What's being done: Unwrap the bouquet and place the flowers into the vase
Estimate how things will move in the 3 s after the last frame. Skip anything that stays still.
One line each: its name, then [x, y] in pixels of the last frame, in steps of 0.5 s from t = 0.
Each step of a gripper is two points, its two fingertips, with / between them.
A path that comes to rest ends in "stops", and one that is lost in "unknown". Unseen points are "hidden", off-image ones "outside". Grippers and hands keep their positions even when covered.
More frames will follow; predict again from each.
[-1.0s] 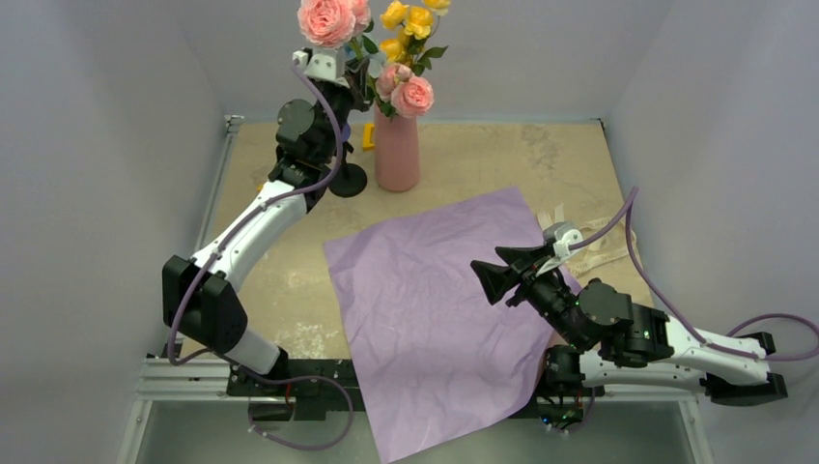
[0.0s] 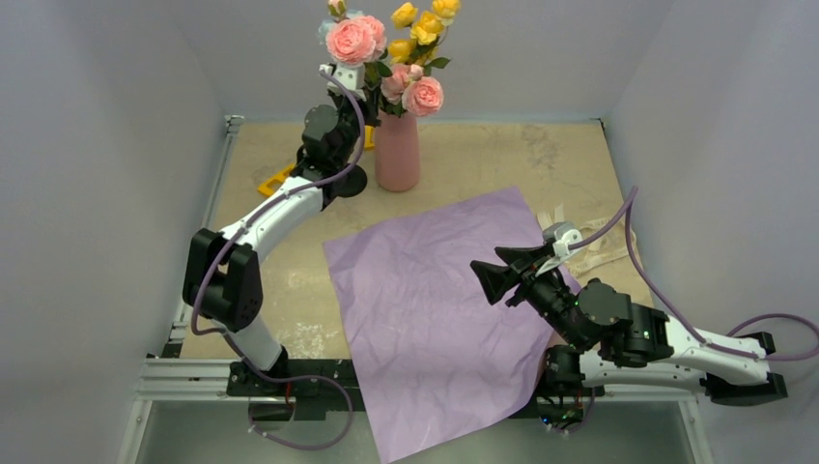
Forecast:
pink and blue flower bunch: [357, 47] [358, 57] [359, 62] stops
robot's left gripper: [378, 83]/[379, 84] [384, 97]/[385, 97] [369, 99]/[392, 103] [346, 98]/[381, 106] [310, 129]/[352, 140] [273, 218]/[313, 214] [268, 277]/[305, 266]
robot's right gripper: [471, 261]/[493, 248] [470, 261]/[492, 248] [469, 262]/[491, 249] [469, 262]/[491, 249] [470, 260]/[493, 246] [468, 237]/[498, 228] [479, 242]/[508, 240]

